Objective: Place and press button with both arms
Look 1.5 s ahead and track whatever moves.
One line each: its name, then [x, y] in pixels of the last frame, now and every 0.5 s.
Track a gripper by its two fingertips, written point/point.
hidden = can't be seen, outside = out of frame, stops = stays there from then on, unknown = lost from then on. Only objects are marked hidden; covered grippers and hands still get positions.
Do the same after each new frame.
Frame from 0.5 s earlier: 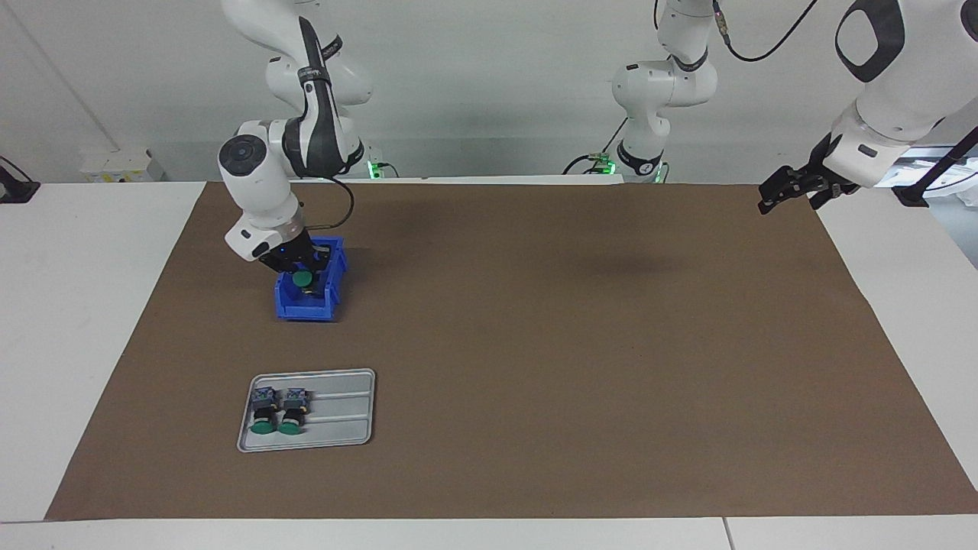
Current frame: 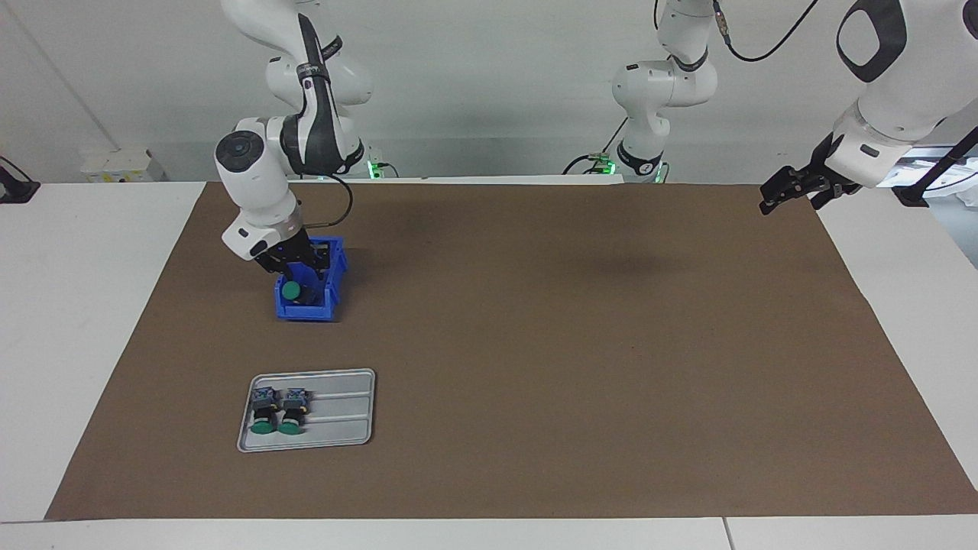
robot's right gripper: [292, 279]/[320, 277] [264, 258]/[307, 255] [204, 198]/[262, 197] [189, 209]/[246, 208]

